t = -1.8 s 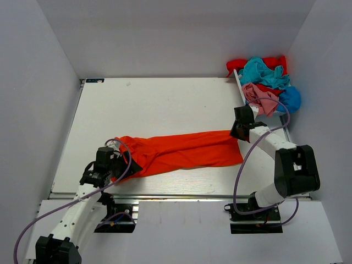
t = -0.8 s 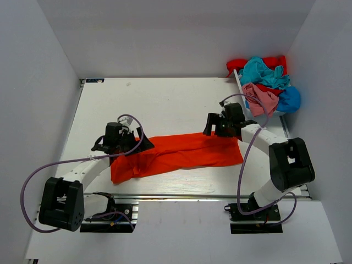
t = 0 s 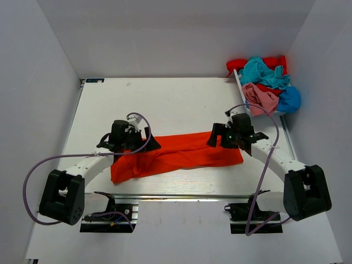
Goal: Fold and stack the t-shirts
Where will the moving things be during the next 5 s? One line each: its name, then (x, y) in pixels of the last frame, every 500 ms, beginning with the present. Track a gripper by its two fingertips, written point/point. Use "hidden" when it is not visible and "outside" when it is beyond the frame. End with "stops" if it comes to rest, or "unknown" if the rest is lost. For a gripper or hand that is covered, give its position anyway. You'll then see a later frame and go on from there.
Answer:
orange t-shirt: (175, 155) (175, 155) (175, 155) (175, 155) (175, 155) (175, 155) (175, 155) (175, 155) (174, 149) (179, 138) (179, 137)
robot's left gripper: (148, 148)/(161, 147) (157, 162)/(170, 163) (165, 163)/(177, 166) (143, 159)/(159, 156) (124, 171)/(141, 164) (134, 154)/(152, 152) (135, 160)/(153, 157) (130, 155)/(147, 149) (127, 155)/(143, 148) (152, 97)/(166, 95) (161, 92)/(174, 95)
robot's right gripper: (208, 143)/(222, 144) (210, 138)/(225, 139) (211, 139)/(227, 139) (191, 145)/(205, 142) (194, 139)/(208, 136) (199, 137)/(216, 135) (206, 139)/(223, 139) (211, 141)/(227, 143) (209, 147)/(224, 148) (192, 164)/(204, 161) (183, 189)/(189, 180)

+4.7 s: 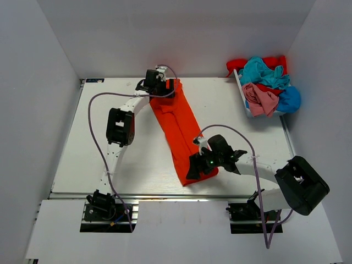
orange t-shirt: (182, 134) (179, 137) (179, 138) (179, 138) (179, 138) (179, 138) (179, 138) (178, 137) (177, 130) (175, 123) (173, 117)
robot's left gripper: (162, 94)/(175, 96) (159, 88)/(172, 92) (153, 73)/(168, 76) (157, 138)/(173, 140) (166, 161)/(182, 164) (163, 186)/(179, 190) (171, 190)/(180, 193) (176, 193)/(176, 193) (180, 179)/(180, 179) (168, 150)/(168, 150) (161, 127)/(161, 127)
robot's right gripper: (186, 178)/(195, 171) (181, 194)/(185, 184) (173, 167)/(184, 158) (200, 175)/(216, 171) (202, 180)/(217, 175) (201, 181)/(215, 176) (203, 184)/(214, 181) (207, 184)/(207, 184) (200, 166)/(200, 166) (198, 140)/(198, 140) (190, 119)/(190, 119)

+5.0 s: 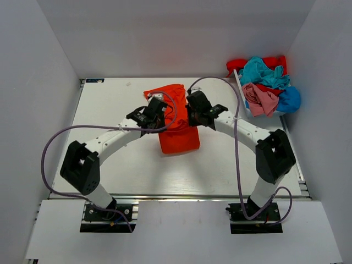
robot's left gripper: (161, 129)/(161, 129) (159, 122)/(159, 122) (156, 121)/(161, 120) (143, 116)/(158, 112) (132, 137)/(149, 132) (129, 143)/(145, 138) (127, 144)/(144, 139) (133, 143)/(150, 139) (152, 148)/(167, 146) (160, 146)/(167, 145) (166, 147)/(166, 147)
robot's right gripper: (191, 122)/(191, 122) (187, 110)/(187, 110) (181, 112)/(187, 111) (176, 106)/(190, 105) (168, 126)/(179, 123) (160, 123)/(171, 120) (159, 112)/(170, 113) (160, 109)/(172, 109) (187, 122)/(201, 122) (192, 137)/(204, 138) (195, 143)/(195, 143)

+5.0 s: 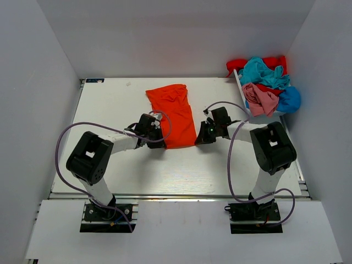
orange t-shirt: (173, 116) (176, 124) (181, 137) (184, 140) (185, 139) (182, 135) (180, 131) (175, 129) (176, 128) (178, 129) (177, 143)
robot's left gripper: (166, 147)/(166, 147) (171, 154)/(171, 154) (173, 160)/(174, 160) (174, 151)/(174, 151) (171, 145)/(171, 145) (163, 134)/(164, 134) (161, 127)/(162, 127) (148, 117)/(162, 111) (160, 121)/(172, 117) (161, 127)/(173, 123) (159, 140)/(170, 139)
robot's right gripper: (195, 143)/(195, 143) (201, 148)/(201, 148) (209, 147)/(209, 147) (208, 134)/(208, 134) (204, 126)/(204, 126) (196, 118)/(196, 118) (193, 112)/(193, 112) (184, 103)/(196, 104) (181, 110)/(190, 110) (179, 114)/(189, 118) (186, 136)/(197, 140)

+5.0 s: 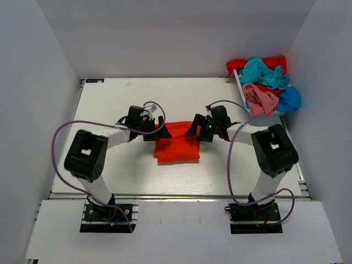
orange t-shirt: (177, 142) (179, 145) (179, 147) (180, 146) (183, 144) (187, 144) (187, 144) (187, 144) (186, 142) (184, 139) (185, 136)
robot's left gripper: (159, 138)/(171, 137) (151, 132)/(164, 131) (160, 135)/(164, 134) (165, 132)/(165, 132) (153, 123)/(153, 123) (161, 128)/(166, 128) (173, 129)/(179, 129) (181, 131)/(181, 131) (172, 131)/(172, 131) (165, 133)/(165, 133) (165, 122)/(165, 122)
robot's right gripper: (186, 134)/(196, 138) (191, 138)/(203, 138) (191, 138)/(201, 137) (192, 135)/(192, 135) (201, 129)/(201, 129) (202, 133)/(202, 133) (201, 133)/(201, 133) (202, 132)/(202, 132) (205, 129)/(205, 129) (207, 129)/(207, 129) (206, 119)/(206, 119)

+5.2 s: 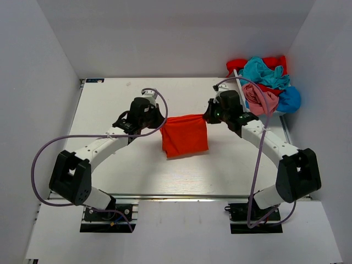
orange t-shirt: (185, 135) (181, 132) (178, 129) (178, 129) (180, 128) (170, 122) (136, 107) (114, 99) (102, 94) (100, 95) (99, 96)
robot's left gripper: (164, 120)/(164, 120) (158, 118)/(158, 118) (144, 117)/(159, 112) (151, 126)/(165, 122) (156, 127)/(161, 126) (157, 116)/(157, 116) (119, 101)/(119, 101) (96, 89)/(96, 89) (75, 80)/(90, 84) (87, 86)/(104, 86) (142, 124)/(159, 125)
robot's right gripper: (204, 116)/(204, 116) (194, 110)/(194, 110) (188, 100)/(200, 100) (182, 110)/(191, 108) (179, 108)/(188, 110) (182, 101)/(192, 102) (206, 102)/(221, 103) (213, 109)/(230, 110) (215, 111)/(232, 112) (215, 113)/(231, 114) (219, 129)/(235, 131)

